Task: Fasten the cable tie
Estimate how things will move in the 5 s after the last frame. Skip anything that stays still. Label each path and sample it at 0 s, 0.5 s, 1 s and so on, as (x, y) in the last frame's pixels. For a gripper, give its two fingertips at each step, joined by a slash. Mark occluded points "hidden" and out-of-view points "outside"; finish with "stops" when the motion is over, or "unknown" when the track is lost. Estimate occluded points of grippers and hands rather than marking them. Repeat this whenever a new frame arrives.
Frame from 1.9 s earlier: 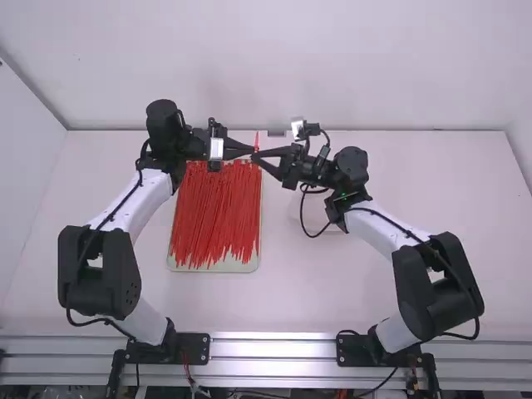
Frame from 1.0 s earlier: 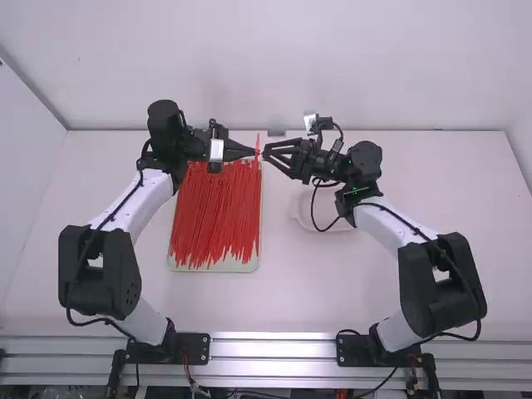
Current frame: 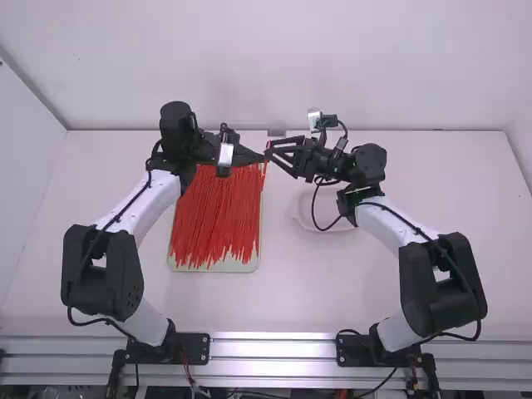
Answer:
red cable tie: (265, 167) (269, 168) (266, 167) (266, 168) (266, 175) (267, 182) (268, 178) (266, 165) (264, 152) (264, 140) (267, 133)
robot's left gripper: (269, 159)/(269, 159) (272, 160)/(272, 160) (269, 158)/(269, 158) (269, 159)/(269, 159) (268, 173)/(268, 173) (266, 203)/(266, 203) (265, 209)/(265, 209) (265, 203)/(265, 203) (264, 191)/(264, 191) (264, 180)/(264, 180) (264, 169)/(264, 179)
robot's right gripper: (267, 151)/(268, 144) (267, 150)/(267, 146) (267, 148)/(267, 148) (267, 148)/(267, 148) (266, 151)/(266, 151) (272, 149)/(272, 149) (273, 141)/(273, 141) (293, 127)/(295, 123) (287, 152)/(289, 147) (258, 169)/(260, 162) (257, 166)/(257, 166)

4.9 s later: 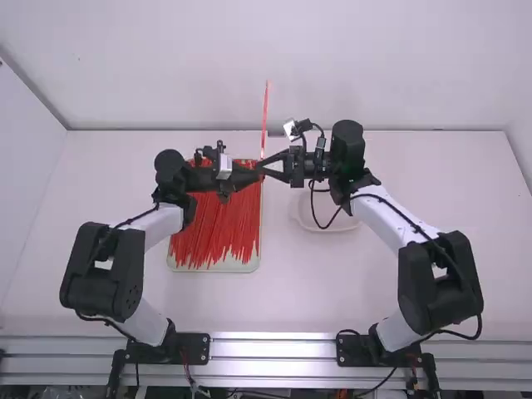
red cable tie: (264, 134) (276, 128) (301, 144) (323, 161) (332, 179) (331, 192) (329, 204) stops
robot's left gripper: (264, 175)/(264, 175) (256, 147)/(263, 181) (257, 157)/(264, 179) (254, 163)/(263, 186) (253, 169)/(262, 192) (253, 169)/(262, 193) (253, 168)/(262, 192) (233, 169)/(247, 191) (210, 162)/(233, 184) (194, 170)/(216, 182) (173, 190)/(185, 193)
robot's right gripper: (257, 165)/(257, 165) (267, 158)/(267, 158) (304, 159)/(304, 159) (314, 180)/(314, 180) (327, 201)/(327, 201) (326, 205)/(328, 205) (315, 201)/(344, 201) (322, 198)/(354, 197) (333, 201)/(366, 197) (376, 205)/(400, 206) (374, 232)/(384, 233)

